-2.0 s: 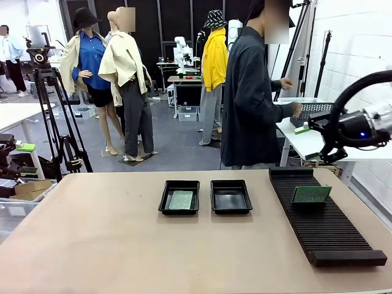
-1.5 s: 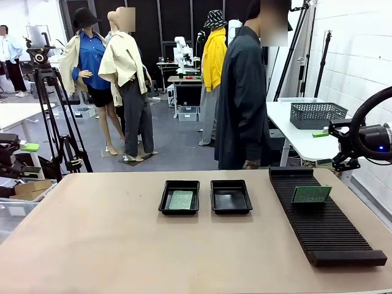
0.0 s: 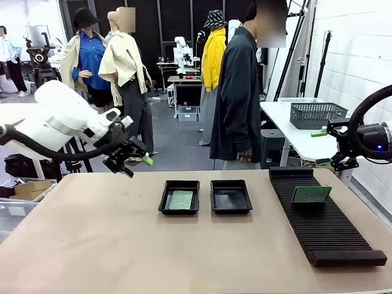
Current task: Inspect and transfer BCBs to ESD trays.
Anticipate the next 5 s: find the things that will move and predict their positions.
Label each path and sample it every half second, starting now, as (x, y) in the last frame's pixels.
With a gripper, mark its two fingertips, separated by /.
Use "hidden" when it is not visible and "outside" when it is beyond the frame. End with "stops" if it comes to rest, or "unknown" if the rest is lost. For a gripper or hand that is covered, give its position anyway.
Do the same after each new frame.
black plastic tray: (179, 197) (179, 197) (179, 197) (179, 197) (179, 197) (180, 198) (182, 199) (180, 199) (175, 199) (153, 200) (132, 200)
green circuit board: (181, 200) (181, 200) (181, 200) (181, 200) (181, 200) (182, 201) (183, 202) (181, 202) (176, 202) (155, 203) (135, 204)
robot's left gripper: (149, 162)/(132, 174) (165, 178)/(145, 187) (171, 186)/(150, 192) (176, 193)/(155, 196) (176, 197)/(159, 199) (172, 199)/(164, 200) (168, 200)/(167, 200) (168, 200)/(167, 200) (161, 200)/(161, 200) (136, 201)/(135, 201) (118, 204)/(117, 204)

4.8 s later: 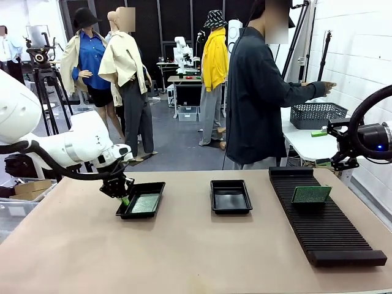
black plastic tray: (141, 200) (117, 200) (102, 202) (86, 203) (78, 205) stops
green circuit board: (145, 204) (120, 203) (105, 205) (91, 207) (83, 208) stops
robot's left gripper: (126, 205)/(125, 205) (102, 203)/(102, 203) (79, 208)/(78, 208) (64, 209)/(63, 209) (63, 209)/(61, 209) (69, 200)/(56, 204) (71, 192)/(49, 199) (71, 192)/(50, 199) (71, 192)/(50, 199) (71, 192)/(50, 199) (72, 174)/(53, 187)

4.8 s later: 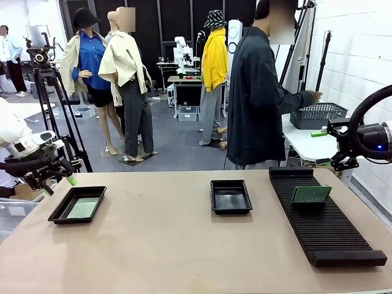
robot's left gripper: (73, 184)/(52, 194) (73, 162)/(60, 179) (68, 154)/(65, 175) (67, 151)/(67, 172) stops
robot's right gripper: (315, 162)/(311, 136) (315, 162)/(311, 136) (315, 162)/(311, 136) (315, 162)/(311, 136) (316, 162)/(311, 136) (312, 148)/(301, 131) (309, 148)/(299, 144) (310, 155)/(310, 162) (307, 159)/(313, 170) (310, 166)/(318, 178) (309, 176)/(316, 189)

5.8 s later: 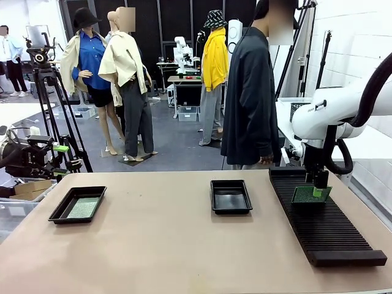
green circuit board: (312, 194) (312, 194) (310, 192) (310, 190) (313, 171) (311, 157) (307, 154) (296, 157) (278, 158) (256, 164) (240, 171)
robot's right gripper: (310, 183)/(316, 195) (311, 187)/(315, 195) (313, 191)/(314, 192) (313, 192)/(314, 192) (315, 170)/(316, 171) (316, 156)/(316, 157) (310, 155)/(309, 155) (300, 159)/(299, 159) (280, 158)/(279, 158) (256, 164)/(255, 163) (241, 171)/(240, 171)

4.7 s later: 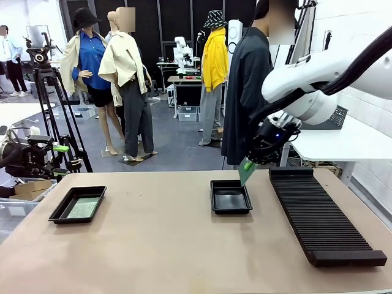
green circuit board: (247, 169) (235, 173) (230, 182) (229, 183) (227, 184) (226, 185) (226, 190) (226, 195) (226, 197) stops
robot's right gripper: (248, 169)/(247, 168) (237, 172)/(236, 171) (232, 182)/(231, 182) (228, 185)/(228, 185) (226, 185)/(225, 185) (227, 185)/(226, 184) (228, 190)/(225, 188) (232, 192)/(224, 187) (248, 187)/(229, 180) (252, 186)/(231, 180) (252, 186)/(231, 180)

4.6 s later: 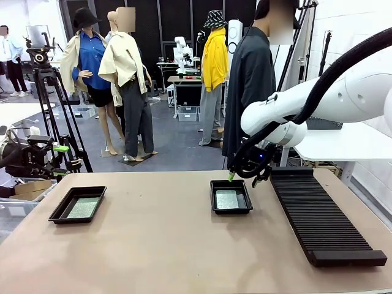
robot's left gripper: (66, 152)/(66, 173) (66, 152)/(66, 173) (66, 152)/(66, 173) (66, 152)/(66, 173) (66, 152)/(66, 173) (66, 152)/(66, 173) (66, 152)/(66, 173) (66, 152)/(66, 173) (85, 138)/(82, 160) (128, 130)/(116, 149) (171, 133)/(154, 148)
robot's right gripper: (252, 186)/(231, 180) (252, 186)/(231, 180) (252, 186)/(231, 180) (253, 184)/(232, 176) (278, 159)/(262, 143) (317, 154)/(309, 131) (328, 162)/(326, 136) stops

